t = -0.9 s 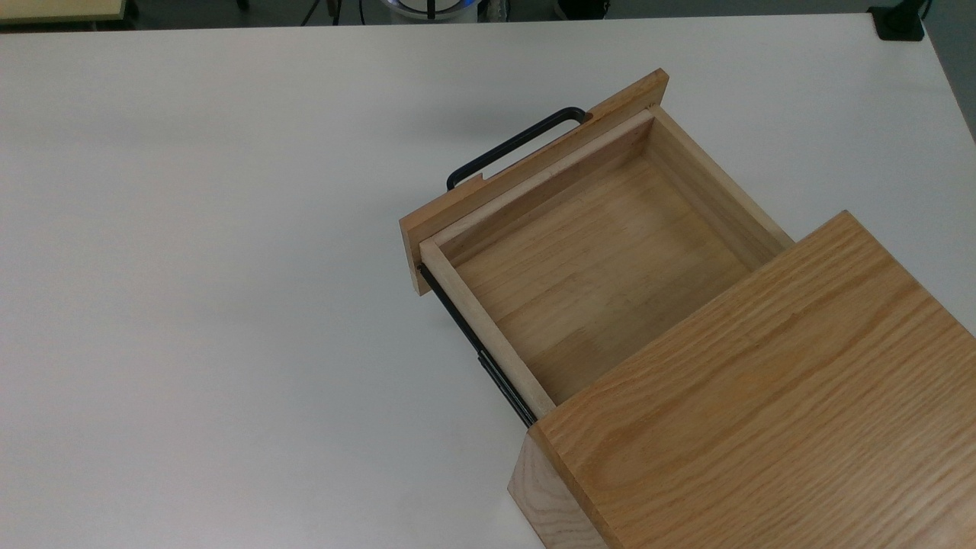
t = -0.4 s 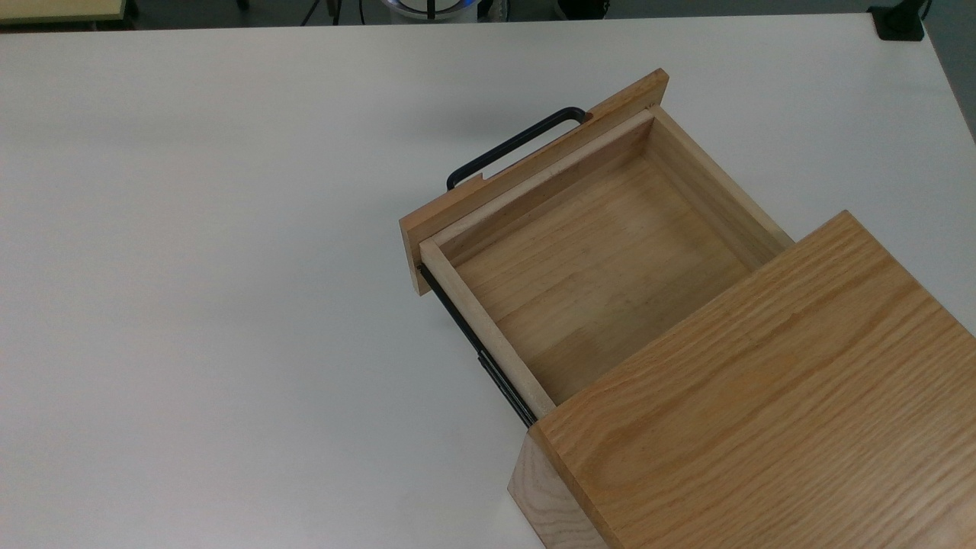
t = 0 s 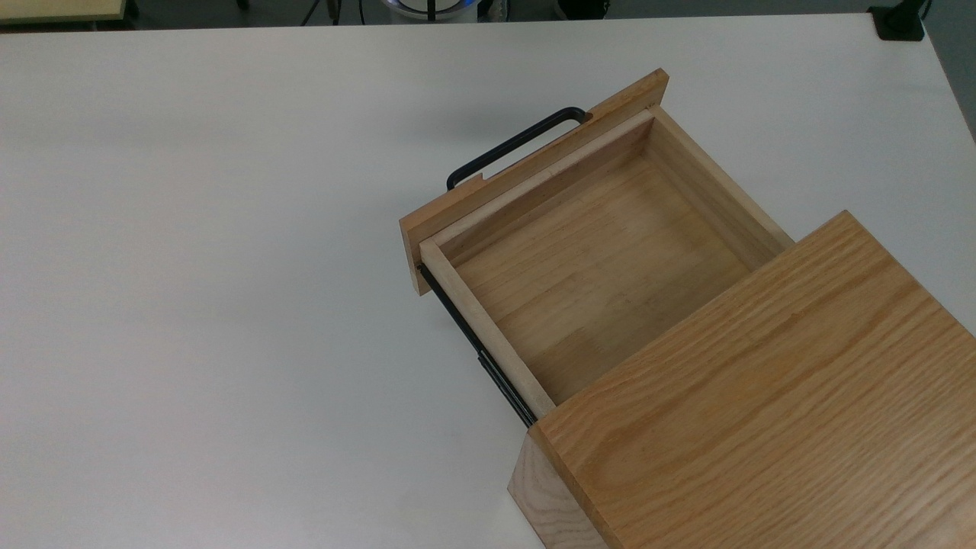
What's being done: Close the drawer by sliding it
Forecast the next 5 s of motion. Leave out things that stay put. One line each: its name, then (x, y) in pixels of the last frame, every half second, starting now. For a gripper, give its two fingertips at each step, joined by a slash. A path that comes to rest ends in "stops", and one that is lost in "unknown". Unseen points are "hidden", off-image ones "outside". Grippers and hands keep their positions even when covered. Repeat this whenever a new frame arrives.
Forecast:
wooden drawer with black handle: (596, 253) (596, 253) (597, 254) (617, 277) (673, 340) (723, 397) (749, 428) stops
gripper: (340, 18)/(429, 21) (366, 60)/(437, 51) (464, 138)/(473, 136) (504, 188)/(508, 188) (545, 238)/(549, 239) (581, 291)/(583, 292) (591, 330)/(592, 330) (533, 303)/(534, 303) (402, 130)/(404, 131) (335, 24)/(374, 35) (306, 2)/(396, 7)

